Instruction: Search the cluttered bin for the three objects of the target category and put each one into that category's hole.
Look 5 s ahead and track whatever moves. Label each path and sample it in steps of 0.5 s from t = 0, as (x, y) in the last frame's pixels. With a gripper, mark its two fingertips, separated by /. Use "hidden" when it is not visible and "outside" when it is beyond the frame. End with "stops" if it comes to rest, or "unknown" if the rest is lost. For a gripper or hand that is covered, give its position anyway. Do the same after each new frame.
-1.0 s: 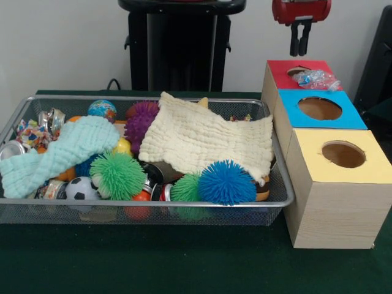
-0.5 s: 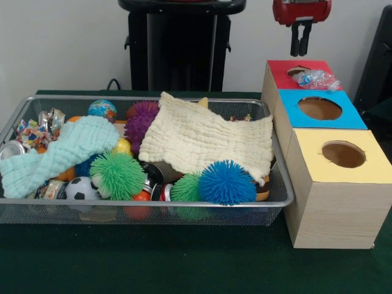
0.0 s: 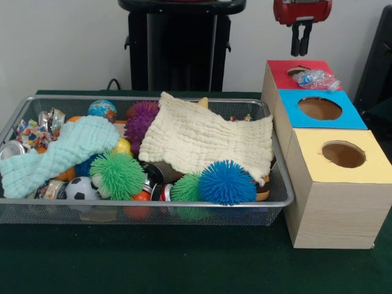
gripper: (296, 55)/(296, 55) (300, 54)/(300, 54) (307, 51)/(307, 51) (320, 47)/(302, 49) (318, 50)/(299, 52) (311, 65)/(293, 67) (311, 68)/(293, 70) (315, 67)/(296, 69) (319, 66)/(301, 68) (319, 65)/(301, 67) (311, 65)/(294, 66)

